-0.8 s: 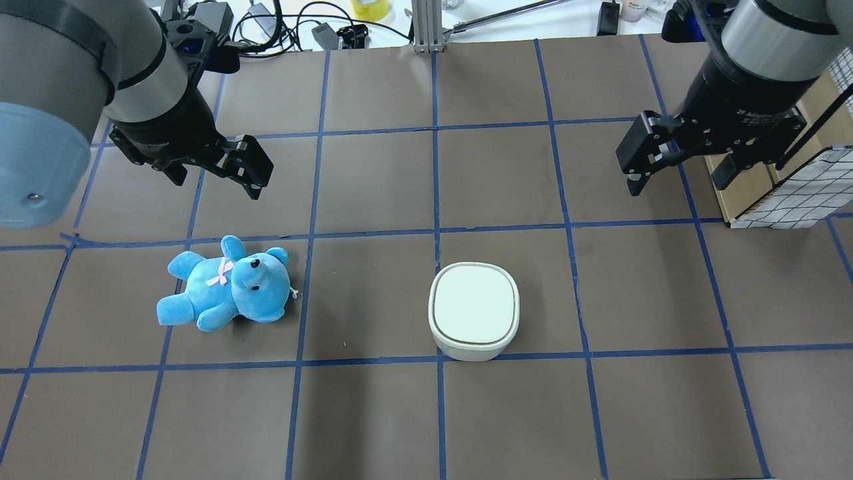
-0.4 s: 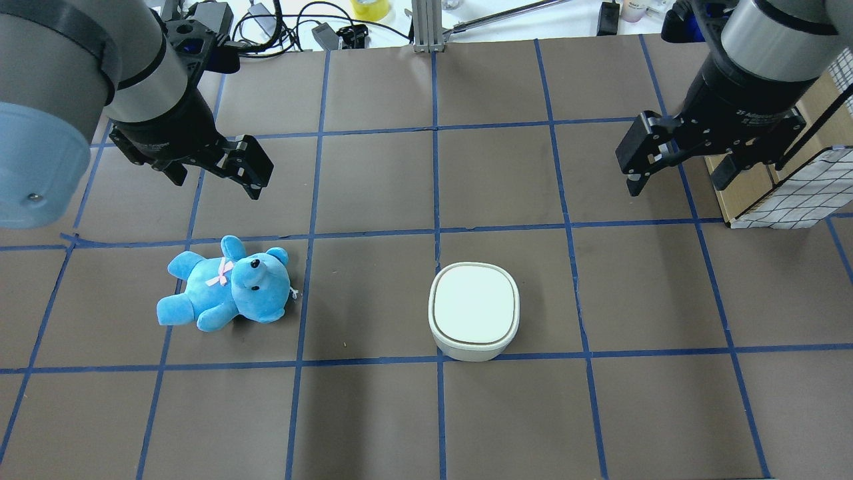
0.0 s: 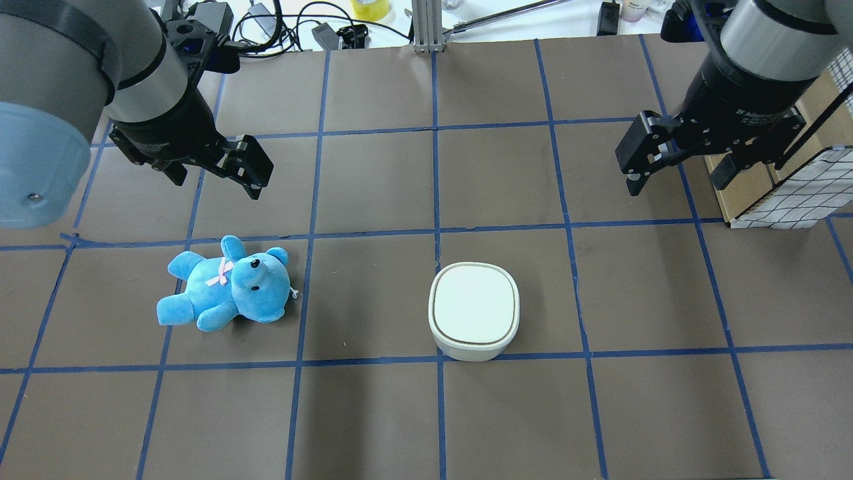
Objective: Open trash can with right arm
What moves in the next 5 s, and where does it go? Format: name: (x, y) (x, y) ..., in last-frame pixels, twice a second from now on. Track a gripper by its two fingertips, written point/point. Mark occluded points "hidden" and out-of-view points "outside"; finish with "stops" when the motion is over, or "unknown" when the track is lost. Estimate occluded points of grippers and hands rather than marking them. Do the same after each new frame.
robot's right gripper: (634, 190)/(714, 185) (634, 183)/(715, 178) (633, 179)/(713, 173) (632, 181)/(711, 176) (629, 185)/(707, 180) (631, 185)/(710, 180) (626, 185)/(700, 186) (623, 199)/(642, 200) (567, 220)/(571, 221) (523, 258)/(523, 258) (513, 278)/(513, 278)

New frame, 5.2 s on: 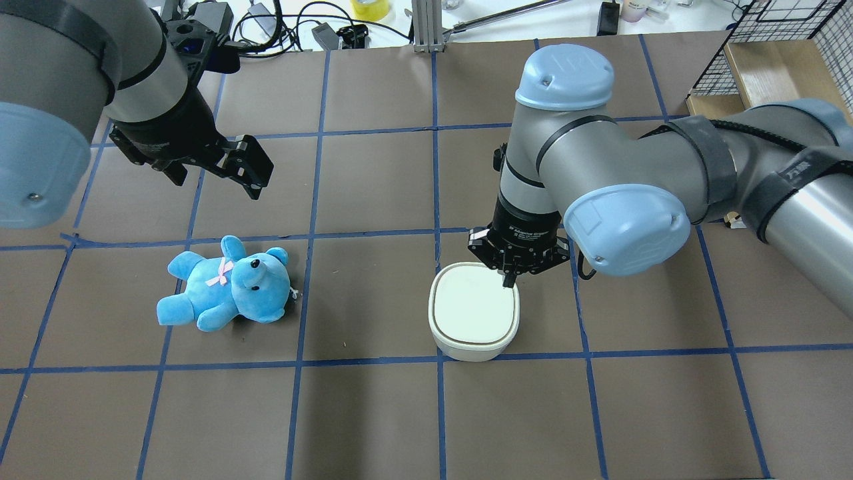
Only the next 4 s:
robot's right gripper: (509, 283)/(509, 283) (510, 301)/(510, 301) (510, 305)/(510, 305) (509, 305)/(510, 305) (504, 275)/(505, 275) (497, 205)/(539, 211) (534, 170)/(603, 173) (585, 173)/(659, 173) (596, 183)/(673, 183)

